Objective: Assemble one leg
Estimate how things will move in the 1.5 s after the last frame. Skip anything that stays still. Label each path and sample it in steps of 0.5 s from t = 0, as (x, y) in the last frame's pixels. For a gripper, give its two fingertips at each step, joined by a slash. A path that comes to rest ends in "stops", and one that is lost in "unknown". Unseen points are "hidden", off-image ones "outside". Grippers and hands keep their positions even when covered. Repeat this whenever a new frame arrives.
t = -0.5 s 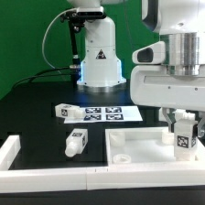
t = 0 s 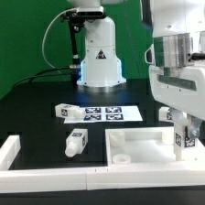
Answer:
gripper: (183, 132)/(192, 136) (187, 132)/(187, 137) (188, 132)/(186, 137) (198, 106)/(197, 114)

